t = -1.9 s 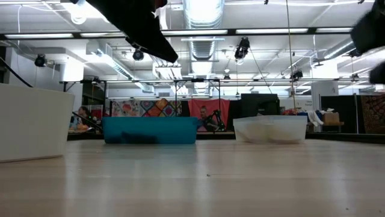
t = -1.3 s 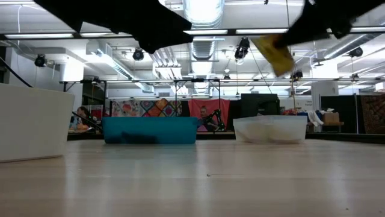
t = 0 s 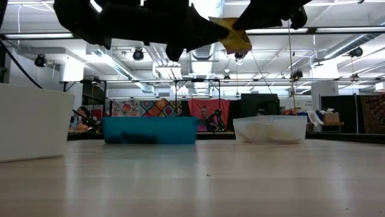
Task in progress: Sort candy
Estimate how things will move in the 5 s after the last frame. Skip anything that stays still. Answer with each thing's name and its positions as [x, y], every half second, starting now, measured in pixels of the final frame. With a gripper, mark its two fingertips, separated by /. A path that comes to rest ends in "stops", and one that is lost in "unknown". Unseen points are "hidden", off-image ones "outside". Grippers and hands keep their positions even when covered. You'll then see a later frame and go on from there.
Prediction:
yellow candy packet: [232, 35] [219, 37] [133, 40] hidden hidden [161, 2] [176, 7] [194, 16] [210, 40] [249, 84] [259, 107]
robot's left gripper: [226, 34]/[226, 33] [212, 36]/[212, 36] [129, 34]/[129, 34] outside outside outside [171, 12]/[171, 12] [179, 7]/[179, 7] [173, 24]/[168, 22] [150, 39]/[145, 38] [146, 45]/[141, 44]
robot's right gripper: [236, 29]/[237, 30] [237, 14]/[246, 20] [236, 19]/[245, 25] [234, 26]/[244, 31] [234, 26]/[244, 31] outside outside outside [200, 12]/[200, 12] [244, 77]/[244, 77] [255, 100]/[255, 100]

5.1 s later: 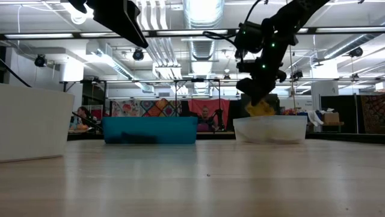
yellow candy packet: [260, 110] [259, 124] [260, 131] stops
red candy packet: hidden hidden hidden hidden hidden hidden hidden hidden [241, 9] [220, 4] [205, 2]
robot's left gripper: [145, 46]/[141, 45] [145, 50]/[142, 50] [150, 46]/[147, 45] [157, 40]/[154, 38] [157, 40]/[155, 37] [158, 39]/[155, 37] [162, 35]/[159, 32] [162, 34]/[160, 32] [176, 9]/outside outside outside
robot's right gripper: [254, 102]/[255, 102] [247, 96]/[253, 95] [250, 62]/[254, 69] [354, 70]/[357, 82] outside outside outside outside [302, 82]/[302, 82] outside outside

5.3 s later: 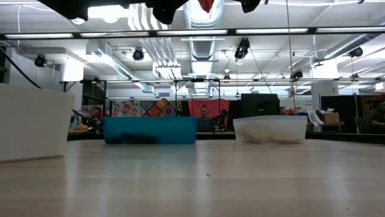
red candy packet: [206, 2] [201, 1] [109, 24] hidden hidden hidden hidden hidden hidden hidden hidden
robot's left gripper: outside outside [159, 10]/[159, 10] [27, 65]/[27, 65] [1, 85]/outside [45, 65]/[32, 59] [140, 4]/[132, 1] [159, 36]/[154, 34] [166, 36]/[162, 34] [167, 35]/[163, 34] [169, 34]/[165, 31]
robot's right gripper: outside outside outside outside/[217, 8] [228, 7]/[228, 22] [273, 40]/[274, 62] outside outside outside outside outside

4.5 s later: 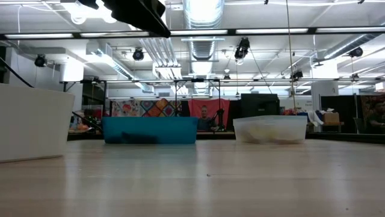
orange candy in clear wrapper: hidden hidden [239, 64] [219, 25] hidden [203, 9] [143, 48] [69, 75] [12, 81] hidden hidden
robot's left gripper: [167, 35]/[163, 34] [169, 34]/[165, 31] [159, 42]/[156, 39] [178, 30]/[174, 23] [211, 3]/outside outside [201, 19]/[200, 16] [58, 75]/[58, 75] outside [18, 92]/[5, 86] [115, 75]/[105, 71]
robot's right gripper: outside outside [279, 83]/[279, 83] [214, 4]/[214, 4] outside outside outside outside/[228, 9] [233, 4]/[229, 14] [251, 34]/[250, 46] outside

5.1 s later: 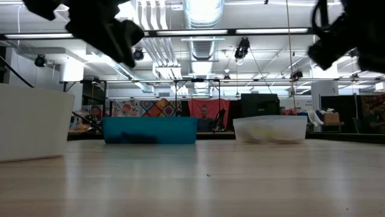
robot's left gripper: [128, 68]/[118, 64] [160, 50]/[153, 47] [167, 50]/[161, 47] [168, 49]/[162, 46] [168, 48]/[163, 46] [172, 49]/[166, 45] [175, 42]/[171, 39] [176, 41]/[172, 37] [186, 23]/[181, 17] [213, 19]/[208, 9] [235, 11]/outside
robot's right gripper: outside outside outside outside outside outside outside outside outside [272, 17]/[272, 17] outside

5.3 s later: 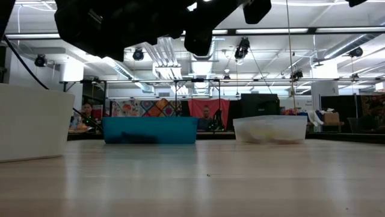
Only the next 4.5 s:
green and clear candy packet: [245, 1] [243, 4] [189, 30] [81, 75] hidden hidden hidden hidden hidden hidden
robot's left gripper: outside outside [205, 35]/[205, 35] [60, 77]/[59, 77] [19, 94]/[19, 94] [15, 93]/[8, 90] [100, 18]/[93, 14] [98, 38]/[92, 35] [94, 56]/[89, 54] [97, 65]/[94, 62]
robot's right gripper: outside outside outside outside/[231, 5] outside/[230, 5] outside/[232, 10] [246, 2]/[237, 17] [271, 24]/[262, 35] [294, 41]/[284, 48] [300, 56]/[294, 58]

